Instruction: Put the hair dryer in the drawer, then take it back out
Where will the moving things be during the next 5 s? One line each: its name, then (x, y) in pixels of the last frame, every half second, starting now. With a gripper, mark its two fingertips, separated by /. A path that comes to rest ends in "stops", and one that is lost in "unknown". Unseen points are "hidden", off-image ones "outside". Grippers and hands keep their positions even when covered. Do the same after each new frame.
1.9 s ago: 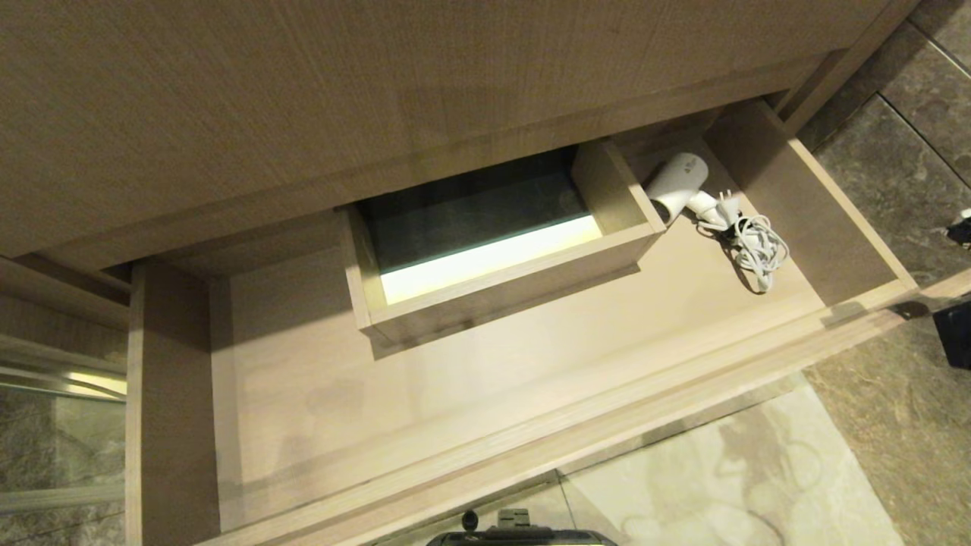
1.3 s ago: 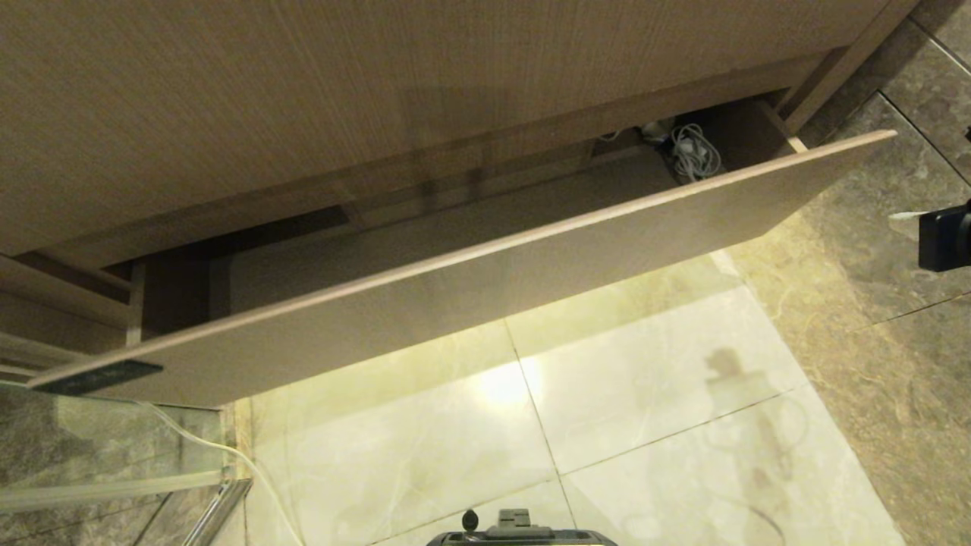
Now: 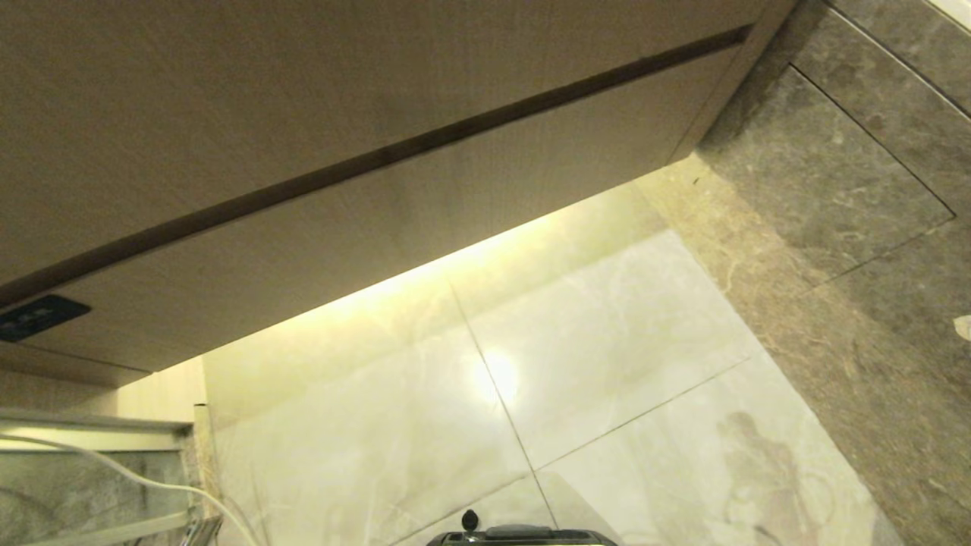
wooden drawer: (398, 197) (409, 198) (420, 200) (517, 199) (596, 211) (607, 212) stops
robot's right gripper: (912, 346)/(915, 345) (915, 343)/(918, 342) (923, 342)/(925, 341) (926, 344)/(929, 343) (932, 348)/(934, 347) (936, 353)/(938, 352) (789, 357)/(807, 337) (741, 355)/(774, 280) (656, 308)/(686, 225) (662, 289)/(681, 204) (664, 282)/(685, 197)

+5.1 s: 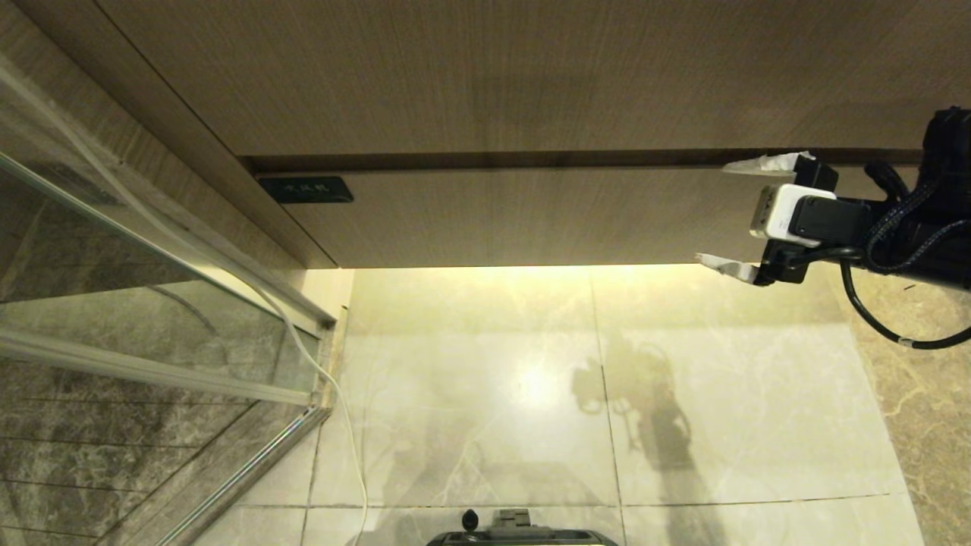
wooden drawer: (607, 212) (607, 212) (607, 212) (607, 223) (609, 240) (610, 258) (614, 285) (623, 321) (631, 355) (633, 360) (634, 362)
white hair dryer: hidden hidden hidden hidden hidden (839, 203) (856, 224) (872, 265) (888, 300) (891, 305) (892, 308)
robot's right gripper: (663, 281)/(684, 195) (651, 263)/(672, 180) (642, 277)/(659, 199) (647, 293)/(659, 218) (676, 329)/(687, 256) (708, 365)/(715, 289) (744, 412)/(750, 328) (806, 494)/(800, 391) outside/(887, 435) (941, 514)/(968, 466) (887, 350)/(895, 344)

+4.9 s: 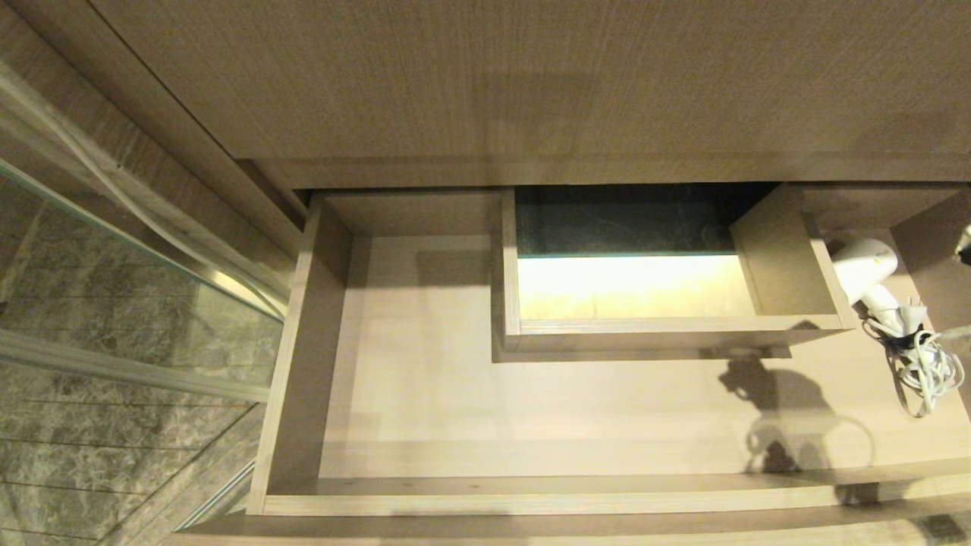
white hair dryer: (892, 308) (892, 308) (892, 308) (892, 308) (892, 308) (901, 303) (919, 291) (942, 281) (966, 276) hidden hidden
robot's right gripper: (899, 369)/(902, 367) (866, 300)/(899, 270) (846, 335)/(877, 293) (836, 339)/(867, 294) (822, 343)/(853, 301) (826, 330)/(839, 312) (849, 324)/(862, 307) (910, 313)/(925, 292) outside outside outside

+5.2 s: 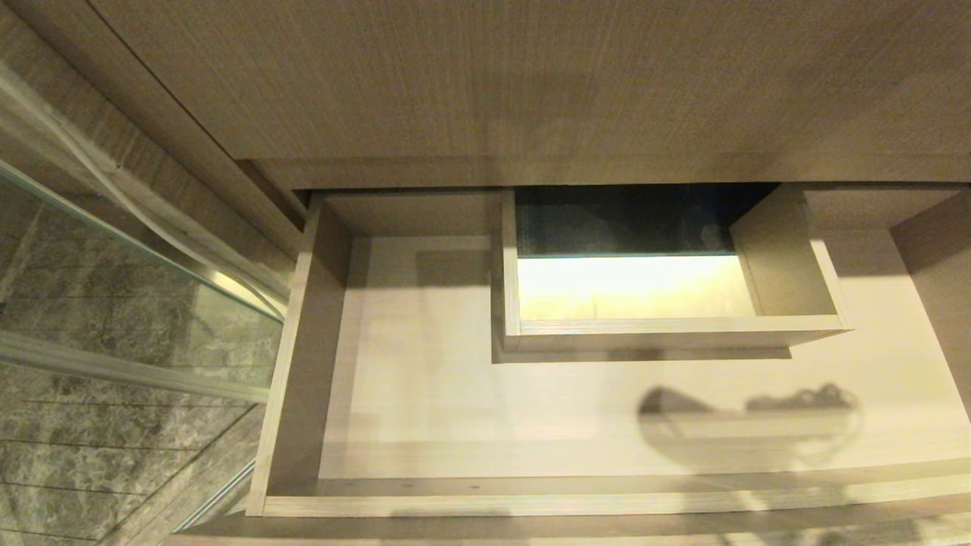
wooden drawer: (634, 362) (648, 367) (694, 389) (716, 402) (707, 402) (636, 387) (583, 377) (581, 381) (578, 385) (575, 391) (575, 407)

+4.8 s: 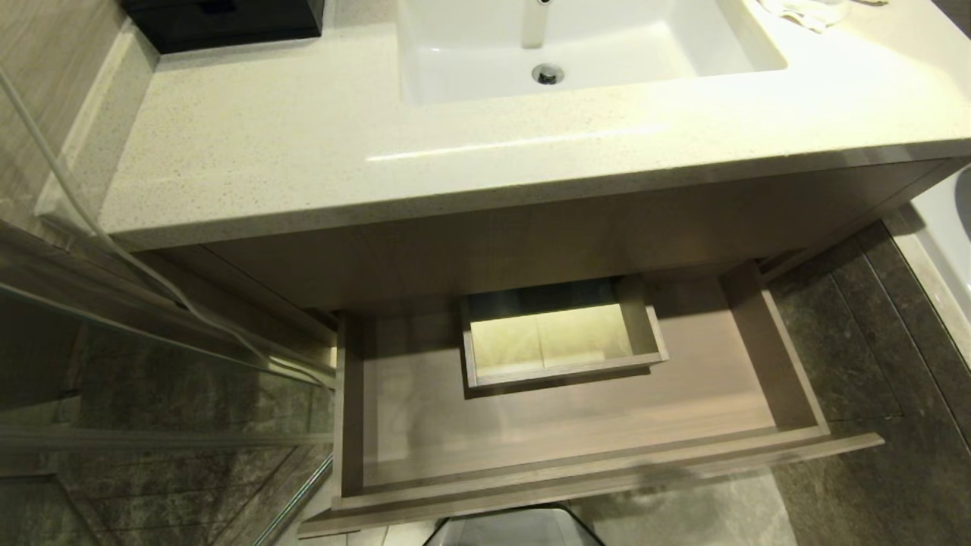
wooden drawer: (573, 394) (576, 426) (577, 452) (577, 461) stops
white hair dryer: hidden hidden hidden hidden hidden hidden (965, 100) (952, 119) (938, 129) stops
robot's right gripper: outside outside outside outside outside outside outside outside (962, 158)/outside outside outside

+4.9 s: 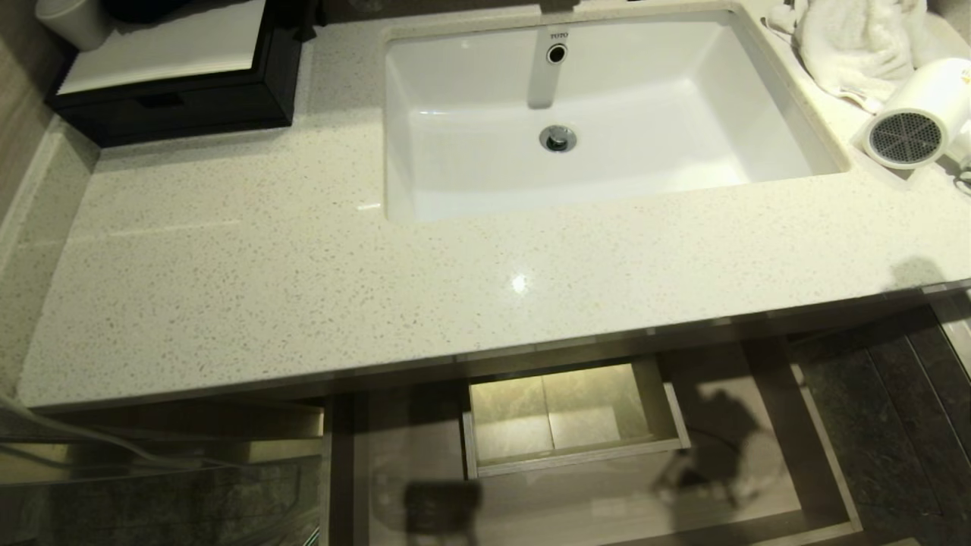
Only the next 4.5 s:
wooden drawer: (577, 461) (577, 454) (575, 427) (572, 394) (567, 354) (564, 324) (566, 313) (572, 314) (579, 315) (587, 329)
white hair dryer: (936, 129) (930, 115) (909, 84) (888, 54) (871, 28) (877, 10) (901, 3) hidden hidden hidden

